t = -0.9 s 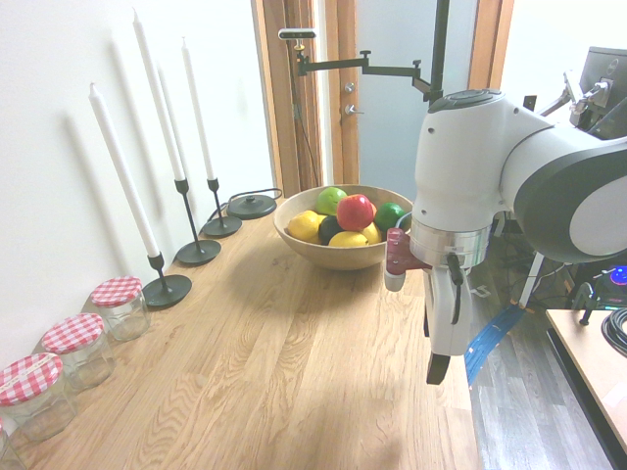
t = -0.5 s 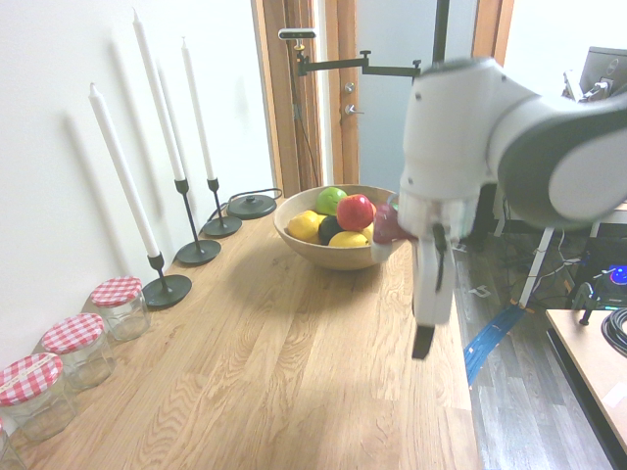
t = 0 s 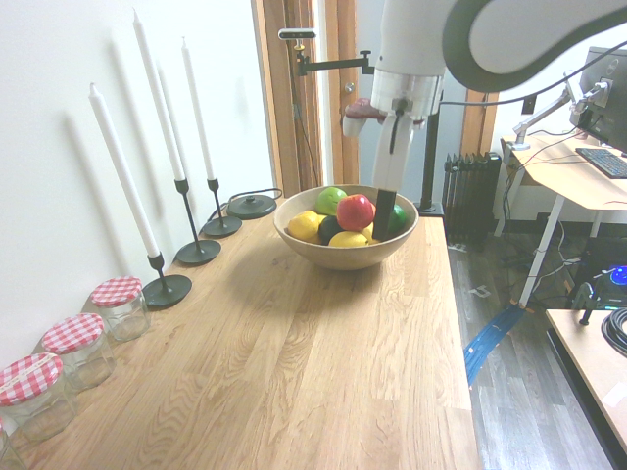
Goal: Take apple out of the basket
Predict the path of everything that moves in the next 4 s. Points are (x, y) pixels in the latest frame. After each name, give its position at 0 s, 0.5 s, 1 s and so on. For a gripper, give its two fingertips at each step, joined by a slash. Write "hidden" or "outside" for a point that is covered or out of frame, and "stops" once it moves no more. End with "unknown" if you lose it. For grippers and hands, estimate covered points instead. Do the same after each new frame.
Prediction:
red apple: (355, 212) (355, 212) (355, 208) (355, 204) (353, 204) (318, 199) (275, 194) (267, 280) (286, 352)
gripper: (385, 209)/(378, 232) (375, 169)/(364, 185) (365, 192)/(353, 207) (363, 200)/(352, 215) (359, 201)/(349, 216) (334, 188)/(326, 201) (281, 190)/(271, 211) (275, 269)/(263, 298) (291, 338)/(279, 373)

